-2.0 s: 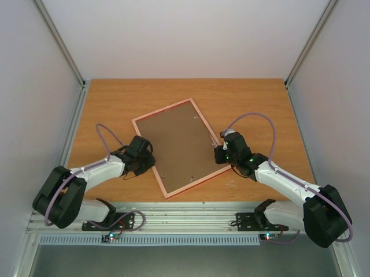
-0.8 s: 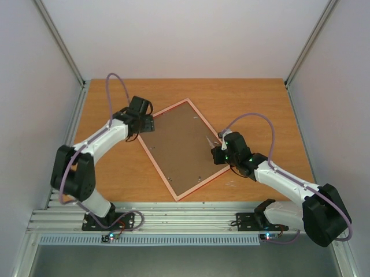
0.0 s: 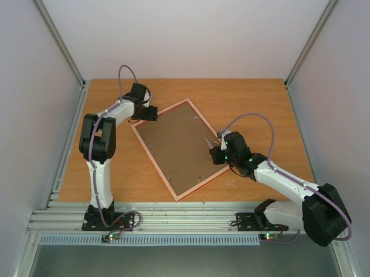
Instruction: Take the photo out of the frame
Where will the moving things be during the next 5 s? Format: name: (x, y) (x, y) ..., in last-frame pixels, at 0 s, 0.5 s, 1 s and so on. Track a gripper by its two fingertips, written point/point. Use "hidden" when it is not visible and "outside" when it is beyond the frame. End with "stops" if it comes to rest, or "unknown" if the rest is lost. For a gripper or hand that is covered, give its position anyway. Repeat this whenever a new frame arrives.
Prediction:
red picture frame: (182, 147) (182, 147) (188, 139) (195, 141) (200, 148) (201, 150) (201, 150) (201, 150) (202, 152) stops
brown backing board: (182, 147) (182, 147) (188, 139) (195, 141) (200, 148) (201, 150) (201, 150) (201, 150) (202, 152) stops
thin clear screwdriver: (212, 146) (211, 147) (211, 146) (210, 146) (208, 148) (205, 151) (195, 150) (195, 151) (190, 152) (181, 150) (175, 149)
robot's left gripper: (143, 114)/(156, 116) (144, 117)/(155, 118) (143, 121)/(150, 121) (145, 136)/(151, 136) (150, 152)/(156, 150) (150, 163)/(158, 161) (152, 151)/(161, 150) (152, 150)/(157, 150) (155, 154)/(158, 154) (156, 160)/(159, 160) (156, 160)/(159, 160)
robot's right gripper: (210, 151)/(212, 150) (210, 152)/(212, 150) (210, 152)/(212, 151) (209, 152)/(211, 151) (207, 154)/(209, 153) (202, 156)/(204, 155) (193, 154)/(195, 152) (193, 156)/(195, 154) (190, 157)/(192, 156) (178, 153)/(179, 151) (173, 153)/(174, 151)

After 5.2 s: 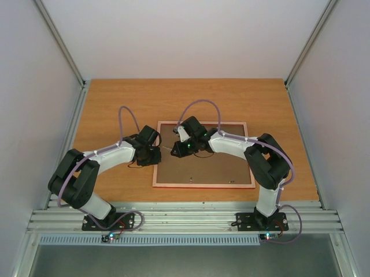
red picture frame: (203, 154) (203, 154) (203, 154) (203, 154) (203, 154) (203, 154) (203, 154) (203, 154) (203, 154) (199, 150) (188, 142)
brown backing board: (203, 154) (203, 154) (203, 154) (203, 154) (203, 154) (203, 154) (203, 154) (203, 154) (203, 154) (199, 150) (188, 142)
thin clear screwdriver: (172, 149) (172, 151) (172, 153) (173, 155) (173, 155) (171, 154) (171, 154) (172, 155) (176, 156) (188, 150) (215, 136)
robot's left gripper: (156, 160)/(159, 160) (156, 160)/(159, 160) (156, 160)/(159, 160) (156, 160)/(159, 160) (156, 160)/(159, 160) (156, 160)/(159, 160) (156, 160)/(159, 160) (156, 160)/(158, 160) (156, 160)/(158, 160) (155, 159)/(157, 159) (142, 152)/(145, 151)
robot's right gripper: (171, 154)/(172, 153) (170, 156)/(171, 155) (170, 159)/(171, 157) (172, 163)/(174, 161) (172, 160)/(174, 159) (170, 159)/(171, 157) (169, 158)/(171, 157) (170, 162)/(172, 160) (174, 162)/(176, 160) (184, 158)/(186, 157) (216, 138)/(218, 137)

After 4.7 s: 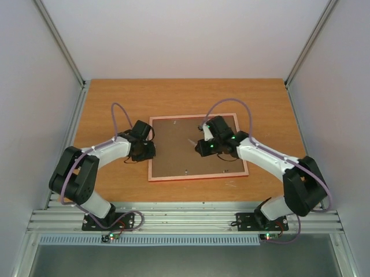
red picture frame: (196, 147) (184, 139) stops
brown backing board: (196, 147) (184, 139) stops
thin clear screwdriver: (197, 145) (229, 132) (249, 132) (254, 134) (256, 139) stops
robot's left gripper: (149, 155)/(152, 154) (140, 151)/(142, 151) (133, 151)/(141, 150) (131, 152)/(141, 150) (131, 151)/(140, 149) (131, 152)/(140, 149) (131, 153)/(140, 150) (132, 159)/(140, 155) (134, 159)/(142, 156) (137, 163)/(144, 161) (140, 162)/(143, 161)
robot's right gripper: (195, 149)/(197, 148) (226, 134)/(229, 133) (246, 135)/(248, 135) (252, 138)/(254, 138) (252, 145)/(258, 145) (253, 144)/(263, 143) (234, 138)/(250, 134) (206, 152)/(222, 138) (196, 159)/(209, 143) (189, 166)/(199, 147) (180, 180)/(183, 159)

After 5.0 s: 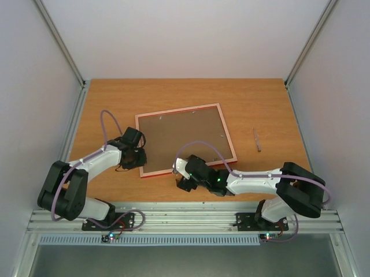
red picture frame: (183, 139) (182, 139) (182, 139) (182, 138) (182, 138) (182, 138) (182, 137) (183, 135) (183, 131) (174, 122) (167, 110)
brown backing board: (183, 139) (182, 139) (182, 139) (182, 138) (182, 138) (182, 138) (182, 137) (183, 135) (183, 131) (174, 121) (167, 110)
robot's left gripper: (140, 162)/(143, 161) (138, 161)/(141, 161) (138, 161)/(141, 161) (139, 161)/(141, 161) (140, 161)/(143, 161) (141, 161)/(143, 160) (140, 160)/(142, 159) (136, 154)/(141, 152) (122, 149)/(132, 142) (104, 144)/(118, 133) (102, 146)/(116, 134)
robot's right gripper: (180, 181)/(182, 159) (182, 180)/(181, 161) (182, 172)/(181, 158) (179, 168)/(178, 157) (176, 165)/(174, 155) (178, 161)/(176, 152) (180, 159)/(178, 153) (180, 155)/(179, 152) (178, 151)/(177, 148) (170, 138)/(170, 135) (163, 124)/(164, 119)

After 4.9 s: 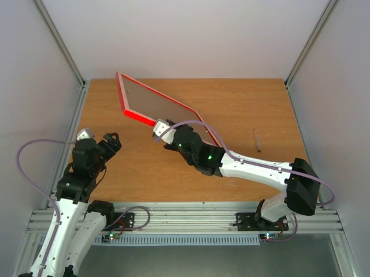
red picture frame: (166, 113) (172, 95) (201, 98) (196, 111) (195, 115) (197, 121) (197, 125) stops
brown backing board: (166, 112) (171, 94) hidden hidden hidden hidden hidden hidden hidden hidden hidden
sunset photo with white border: hidden hidden (199, 99) (194, 112) (194, 116) (196, 122) (197, 126) stops
robot's left gripper: (102, 145)/(116, 133) (103, 146)/(117, 134) (105, 148)/(118, 136) (106, 149)/(120, 137) (108, 150)/(121, 139) (114, 151)/(127, 139) (120, 151)/(133, 139) (122, 151)/(135, 139) (126, 153)/(139, 141) (135, 148)/(151, 140) (141, 143)/(158, 138)
robot's right gripper: (164, 125)/(165, 121) (173, 101)/(177, 98) (202, 105)/(206, 106) (202, 118)/(204, 121) (203, 126)/(205, 129) (207, 134)/(208, 137) (205, 139)/(212, 150) (205, 142)/(215, 156) (203, 150)/(218, 159) (211, 145)/(231, 141) (229, 123)/(247, 119)

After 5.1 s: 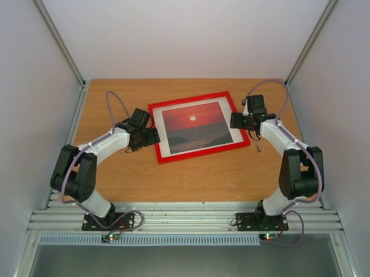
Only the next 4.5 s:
red picture frame: (197, 126) (197, 126) (197, 126) (198, 126) (204, 128) (201, 123) (185, 127) (167, 132) (159, 135) (150, 131)
robot's left gripper: (141, 143)/(158, 138) (145, 142)/(159, 138) (150, 142)/(161, 140) (157, 142)/(162, 142) (161, 143)/(166, 142) (157, 139)/(161, 138) (140, 150)/(144, 149) (125, 161)/(129, 159) (121, 166)/(124, 164) (116, 167)/(119, 164)
robot's right gripper: (230, 123)/(247, 118) (233, 127)/(245, 122) (236, 129)/(244, 126) (242, 131)/(245, 129) (247, 136)/(250, 134) (246, 131)/(249, 130) (228, 128)/(231, 126) (211, 128)/(214, 126) (207, 129)/(210, 125) (201, 130)/(211, 121)

